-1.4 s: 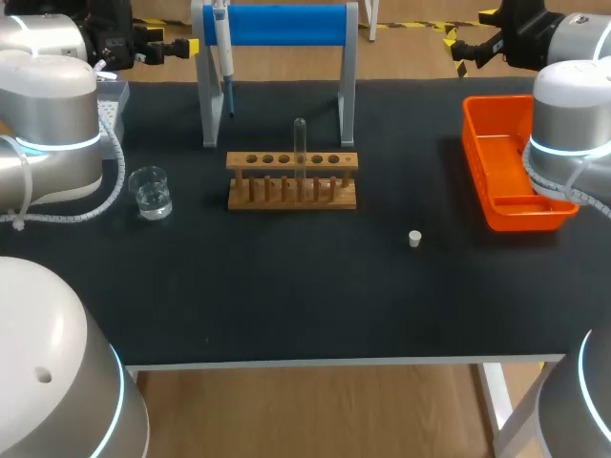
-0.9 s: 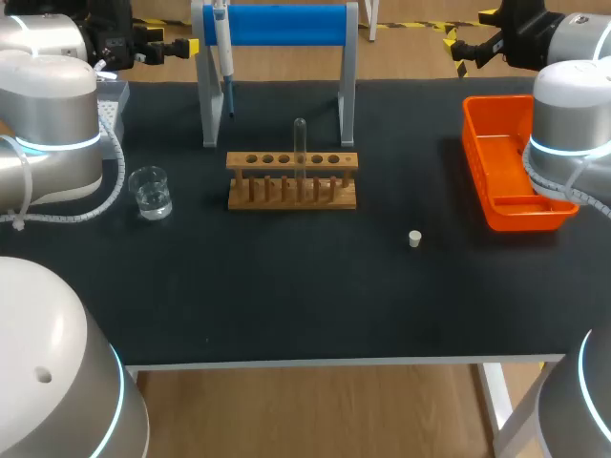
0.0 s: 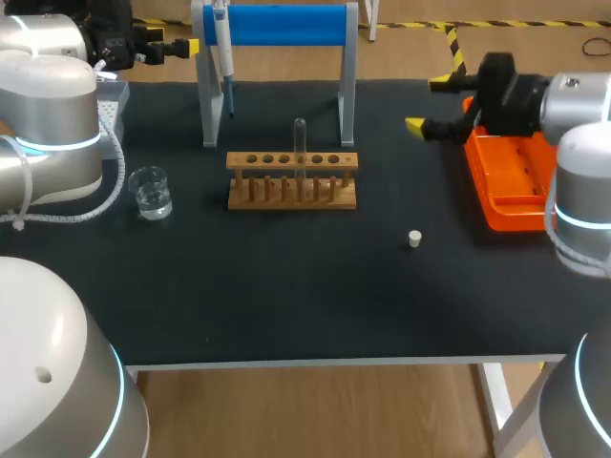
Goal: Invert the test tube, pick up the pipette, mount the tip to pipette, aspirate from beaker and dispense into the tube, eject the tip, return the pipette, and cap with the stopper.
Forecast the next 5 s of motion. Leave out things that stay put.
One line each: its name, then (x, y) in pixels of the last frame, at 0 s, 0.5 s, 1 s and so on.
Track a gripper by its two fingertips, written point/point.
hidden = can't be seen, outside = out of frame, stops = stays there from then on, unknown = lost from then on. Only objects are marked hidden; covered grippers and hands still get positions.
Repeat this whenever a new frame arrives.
robot's left gripper: (165, 33)/(196, 42) (165, 33)/(196, 42) (165, 33)/(196, 42) (176, 38)/(206, 52) (200, 92)/(230, 118) (207, 137)/(237, 167) (209, 147)/(238, 178) stops
robot's right gripper: (405, 121)/(424, 88) (384, 164)/(398, 126) (369, 184)/(381, 144) (369, 183)/(381, 144) (369, 183)/(381, 144) (369, 183)/(381, 144) (369, 183)/(381, 144) (369, 183)/(381, 144) (369, 166)/(374, 126) (349, 159)/(346, 122) (322, 152)/(317, 126)

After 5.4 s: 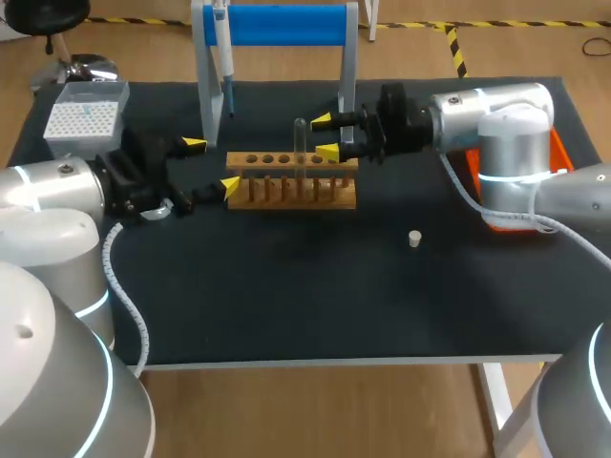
clear glass test tube: (300, 158) (300, 158) (299, 158) (299, 158) (300, 158) (300, 157) (300, 154) (300, 147) (299, 137) (303, 125) (311, 122)
robot's right gripper: (313, 150)/(308, 129) (304, 148)/(300, 128) (293, 149)/(289, 129) (289, 147)/(286, 131) (286, 145)/(283, 131) (285, 141)/(284, 134) (285, 138)/(284, 131) (285, 131)/(284, 124) (285, 118)/(284, 111) (285, 103)/(284, 95) (303, 97)/(301, 90)

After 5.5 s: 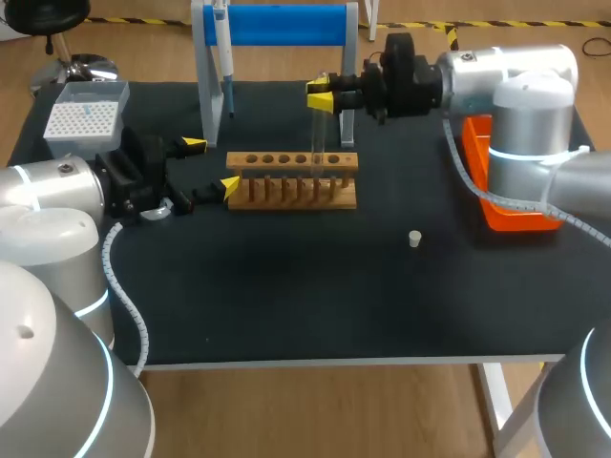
clear glass test tube: (319, 125) (332, 140) (333, 155) stops
robot's left gripper: (207, 146)/(236, 177) (207, 146)/(236, 177) (207, 146)/(236, 177) (207, 146)/(236, 177) (207, 146)/(236, 177) (207, 146)/(236, 177) (222, 145)/(248, 185) (231, 152)/(248, 203) (237, 147)/(251, 203) (251, 153)/(261, 207) (289, 160)/(291, 203)
robot's right gripper: (304, 98)/(303, 91) (318, 104)/(316, 102) (317, 111)/(316, 115) (312, 116)/(311, 124) stops

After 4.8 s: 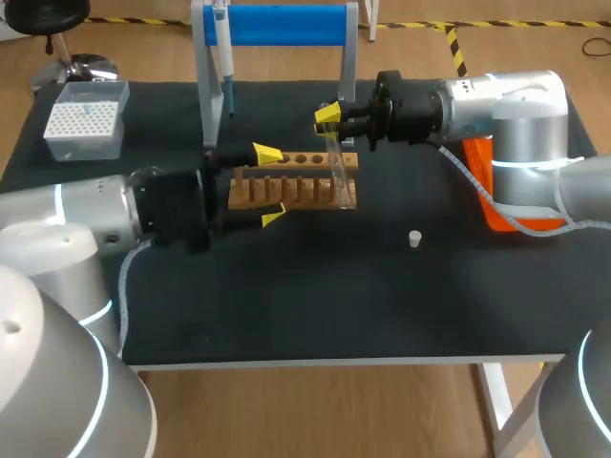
robot's left gripper: (282, 160)/(284, 207) (309, 162)/(307, 202) (340, 159)/(333, 195) (350, 156)/(343, 192) (356, 161)/(350, 187) (357, 168)/(353, 183) stops
robot's right gripper: (312, 119)/(312, 127) (312, 119)/(312, 127) (312, 119)/(312, 127) (312, 119)/(312, 127) (312, 119)/(311, 127) (312, 119)/(311, 127) (312, 114)/(311, 131) (313, 104)/(311, 141) (328, 107)/(326, 138) (372, 129)/(373, 145) (377, 160)/(389, 156)

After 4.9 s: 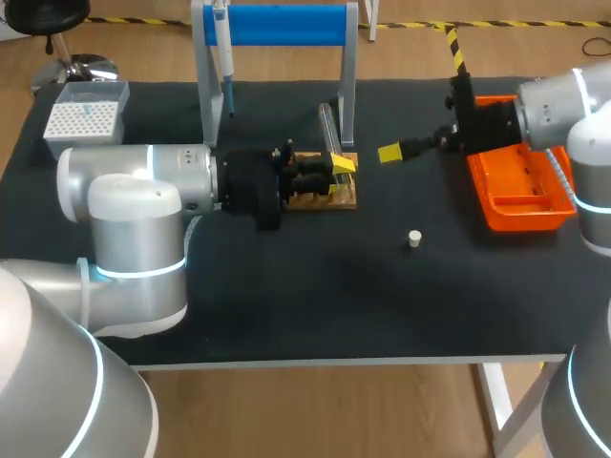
clear glass test tube: (335, 154) (335, 154) (335, 154) (335, 154) (335, 154) (335, 154) (335, 154) (332, 150) (328, 144) (324, 139) (321, 129)
robot's left gripper: (355, 171)/(353, 180) (355, 171)/(353, 180) (355, 171)/(353, 180) (355, 171)/(353, 180) (355, 171)/(353, 180) (355, 171)/(353, 180) (355, 171)/(353, 180) (355, 171)/(353, 180) (348, 166)/(347, 176) (342, 135)/(341, 147) (340, 112)/(340, 125)
robot's right gripper: (376, 156)/(386, 154) (375, 172)/(392, 159) (357, 184)/(374, 161) (343, 189)/(361, 161) (336, 188)/(353, 159) (330, 183)/(349, 154) stops

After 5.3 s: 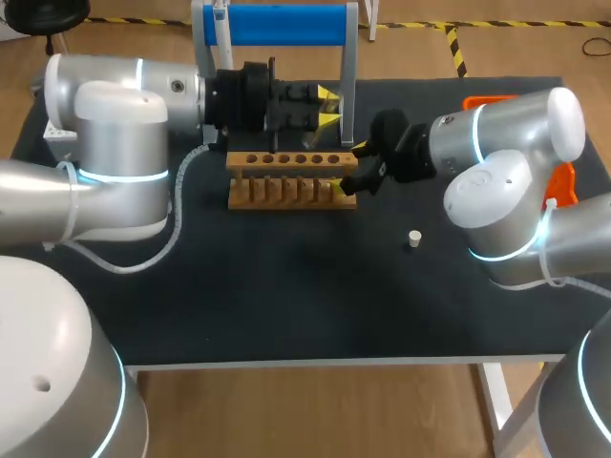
clear glass test tube: (319, 123) (324, 123) (321, 118) (322, 117) (311, 114) (304, 114) (301, 119) (301, 122) (300, 125) (299, 129) (299, 133)
robot's left gripper: (340, 103)/(341, 114) (339, 100)/(341, 110) (337, 92)/(340, 102) (337, 92)/(340, 102) (324, 83)/(326, 91) (313, 78)/(316, 86) (310, 83)/(313, 90) (309, 86)/(312, 93) (310, 91)/(313, 98) (309, 96)/(313, 103) (309, 102)/(312, 109)

